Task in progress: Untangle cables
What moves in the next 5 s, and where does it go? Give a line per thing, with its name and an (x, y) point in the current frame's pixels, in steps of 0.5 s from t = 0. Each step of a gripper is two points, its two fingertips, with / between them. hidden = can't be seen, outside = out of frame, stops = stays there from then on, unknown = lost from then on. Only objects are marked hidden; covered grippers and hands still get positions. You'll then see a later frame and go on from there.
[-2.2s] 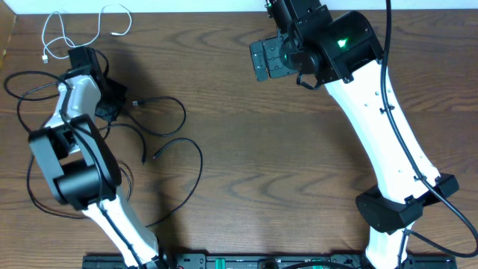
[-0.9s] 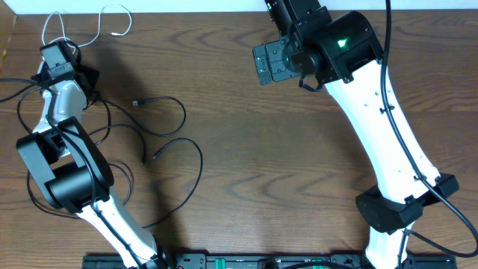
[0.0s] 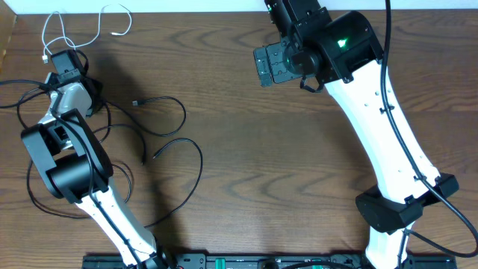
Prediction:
long black cable: (114, 164) (114, 164) (114, 164) (114, 164) (114, 162) (115, 171) (118, 184) (108, 190) (100, 196) stops
left gripper: (91, 111)/(102, 99) (92, 110)/(101, 100) (96, 106)/(100, 102) (93, 107)/(97, 104) (79, 98)/(83, 95) (65, 117)/(68, 114) (49, 142)/(53, 139) (23, 158)/(26, 154) (1, 170)/(4, 165) (1, 172)/(4, 168) (4, 198)/(8, 194)

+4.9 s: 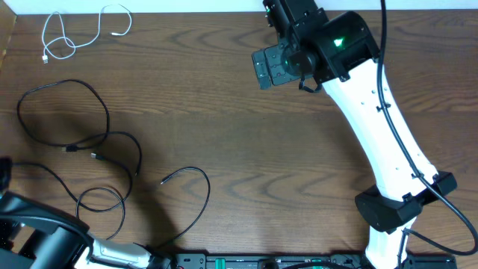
left gripper: (1, 192)/(4, 188) (16, 221)/(20, 217) (28, 229)/(33, 225) (31, 239)/(36, 235) (28, 238)/(32, 234) (19, 229)/(23, 225) (19, 214)/(22, 210) (17, 210)/(21, 192) (31, 180)/(37, 159) (63, 155)/(72, 136) (75, 151)/(82, 136)
right gripper: (263, 87)/(305, 75) (260, 95)/(300, 82) (259, 94)/(300, 82) stops

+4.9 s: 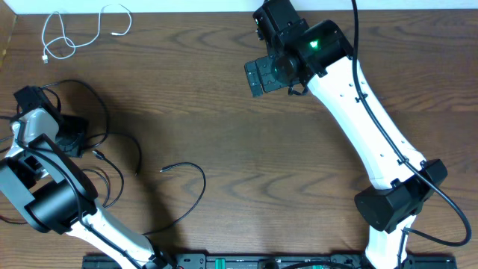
short black cable: (76, 125) (81, 119) stops
left gripper: (75, 155)/(84, 137) (75, 140)/(78, 135) (75, 140)/(78, 133) (75, 146)/(81, 130) (83, 158)/(93, 137) (89, 166)/(102, 143) (102, 175)/(116, 153) (103, 176)/(114, 158) (108, 186)/(124, 171) (96, 171)/(112, 143) (85, 155)/(106, 116)
right gripper: (255, 94)/(297, 83) (255, 94)/(297, 83) (255, 94)/(297, 83) (255, 94)/(297, 83) (254, 93)/(296, 83) (253, 92)/(296, 84) (252, 91)/(295, 84) (252, 90)/(295, 84) (250, 88)/(293, 83) stops

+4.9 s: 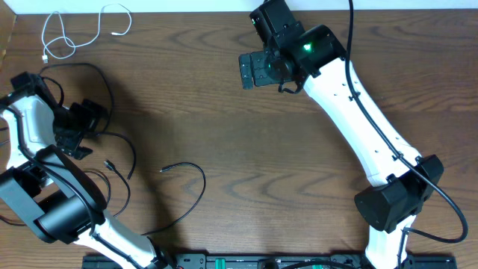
short black cable: (83, 116) (83, 116) (83, 116) (83, 116) (83, 116) (84, 114) (84, 109) stops
left gripper: (84, 155)/(105, 117) (91, 151)/(112, 114) (99, 147)/(120, 111) (117, 140)/(137, 112) (116, 143)/(133, 117) (120, 139)/(130, 124) (122, 128)/(128, 120) (118, 112)/(129, 95) (100, 87)/(119, 61) (100, 83)/(117, 66) (101, 87)/(114, 74)
right gripper: (246, 87)/(289, 82) (247, 88)/(290, 83) (248, 89)/(290, 84) (249, 92)/(291, 87) (249, 92)/(291, 87) (249, 92)/(291, 87) (249, 92)/(291, 87) (249, 92)/(291, 87) (249, 92)/(291, 87) (250, 94)/(293, 90) (251, 96)/(293, 91)

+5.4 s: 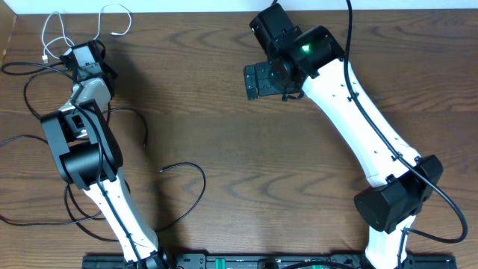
left gripper: (102, 90)/(111, 81) (102, 90)/(107, 85) (90, 102)/(109, 81) (81, 111)/(111, 78) stops
right gripper: (251, 98)/(293, 93) (251, 98)/(293, 93) (265, 95)/(309, 91) (291, 99)/(338, 101) (351, 135)/(401, 151) (356, 171)/(405, 187) (341, 182)/(391, 192) (341, 182)/(391, 193) (353, 175)/(401, 187) (370, 161)/(415, 178) (365, 152)/(412, 162)

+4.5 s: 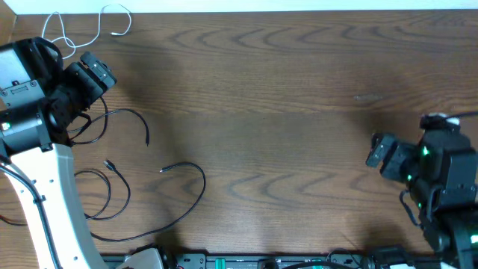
left gripper: (81, 114)/(111, 81) (81, 114)/(112, 81) (81, 114)/(112, 81) (81, 114)/(112, 81) (81, 114)/(112, 81) (81, 114)/(112, 81) (81, 114)/(112, 81) (81, 114)/(112, 81) (83, 118)/(114, 85) (95, 127)/(126, 96) (106, 132)/(139, 102)
right gripper: (370, 161)/(415, 178) (365, 152)/(412, 162) (360, 145)/(409, 148) (353, 145)/(403, 143) stops

